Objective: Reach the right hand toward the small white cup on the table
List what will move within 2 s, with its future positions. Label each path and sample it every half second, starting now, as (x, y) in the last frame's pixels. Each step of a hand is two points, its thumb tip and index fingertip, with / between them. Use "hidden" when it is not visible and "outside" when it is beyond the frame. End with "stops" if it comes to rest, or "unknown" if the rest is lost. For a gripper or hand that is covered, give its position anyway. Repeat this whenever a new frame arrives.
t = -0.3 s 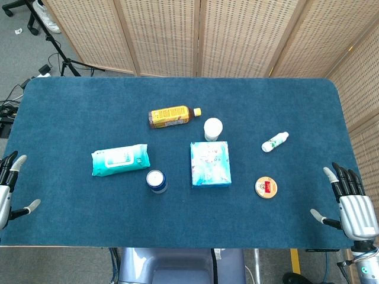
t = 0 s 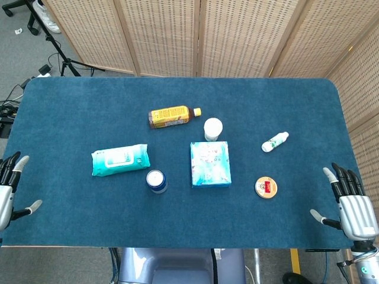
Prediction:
left robot hand: (41, 201)/(28, 157) (40, 197)/(25, 153) (39, 191)/(22, 147) (36, 186)/(17, 142) (34, 183)/(14, 140)
right robot hand: (312, 210)/(324, 169) (306, 176)/(308, 142) (280, 149)/(271, 122) (228, 143)/(212, 121) (197, 149)/(184, 129)

